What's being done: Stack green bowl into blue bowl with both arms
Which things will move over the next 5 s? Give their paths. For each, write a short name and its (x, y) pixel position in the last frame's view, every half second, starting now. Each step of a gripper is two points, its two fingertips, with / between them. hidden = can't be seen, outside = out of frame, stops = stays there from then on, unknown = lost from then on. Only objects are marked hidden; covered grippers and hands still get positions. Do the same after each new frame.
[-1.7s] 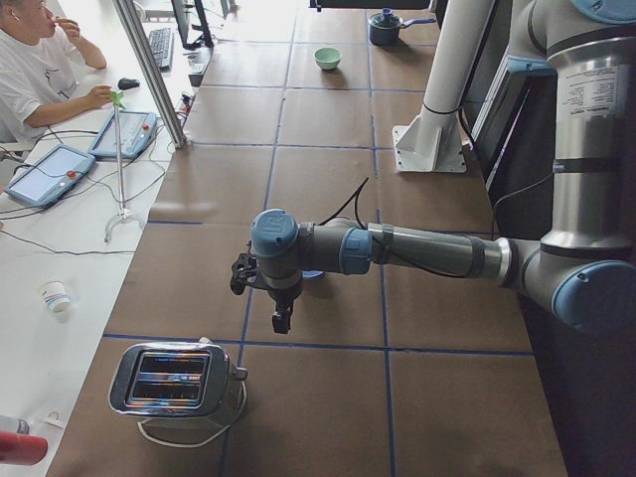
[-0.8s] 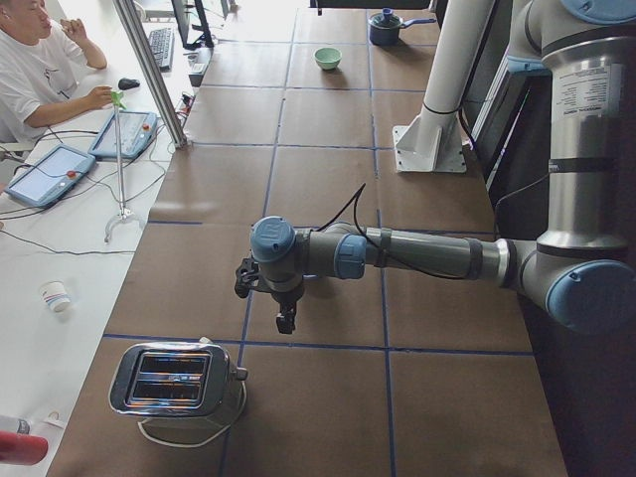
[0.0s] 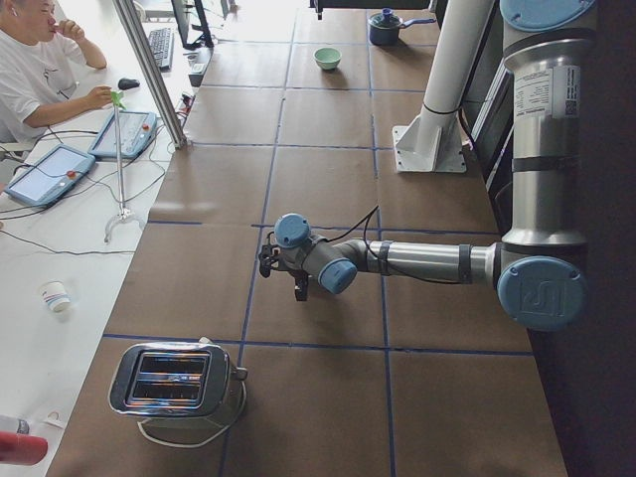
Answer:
blue bowl: hidden hidden (300, 210) (309, 180) (320, 141) stops
green bowl: (327, 59) (327, 59) (327, 59) (327, 59) (327, 59) (327, 59) (327, 59) (327, 59) (325, 61) (323, 62) (319, 82)
robot's left gripper: (305, 295)/(306, 268) (310, 289)/(311, 270) (302, 249)/(302, 248) (313, 165)/(313, 165) (325, 154)/(325, 153) (324, 153)/(324, 152) (323, 151)/(322, 140) (324, 145)/(322, 124) (322, 144)/(321, 123) (321, 143)/(320, 121) (327, 142)/(326, 119)
robot's right gripper: (321, 20)/(319, 13) (321, 22)/(319, 16) (321, 23)/(319, 17) (321, 24)/(318, 17) (319, 24)/(316, 17) (319, 24)/(316, 18) (320, 27)/(317, 21) (319, 43)/(318, 36) (328, 54)/(327, 47) (326, 57)/(326, 54) (318, 74)/(318, 73)

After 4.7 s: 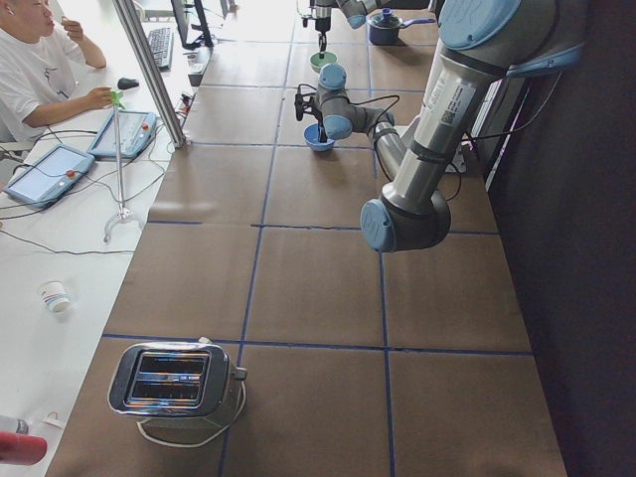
green bowl: (323, 63) (317, 92) (320, 116) (321, 125) (320, 130) stops
robot's left gripper: (322, 141)/(320, 119) (329, 145)/(328, 122) (329, 151)/(328, 127) (329, 152)/(327, 129) (329, 154)/(327, 130) (329, 154)/(327, 131) (327, 176)/(327, 153) (301, 222)/(308, 200) (269, 290)/(285, 265) (283, 312)/(295, 280) (289, 307)/(299, 274)
robot's right gripper: (323, 59)/(323, 58) (318, 86)/(318, 86) (321, 114)/(322, 114) (323, 121)/(323, 120) (321, 124)/(321, 123) (320, 114)/(322, 108) (311, 68)/(314, 62) (305, 24)/(303, 15) outside outside (315, 2)/outside

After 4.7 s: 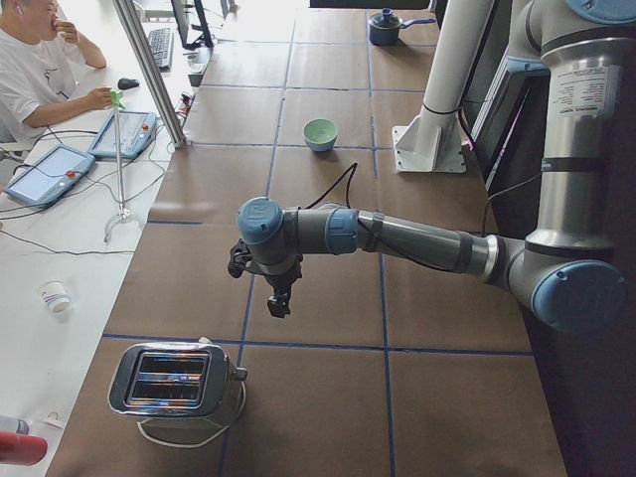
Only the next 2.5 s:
robot's left gripper: (288, 311)/(299, 279) (287, 302)/(298, 270) (285, 292)/(297, 260) (292, 296)/(303, 264) (308, 314)/(318, 281) (304, 311)/(312, 278)

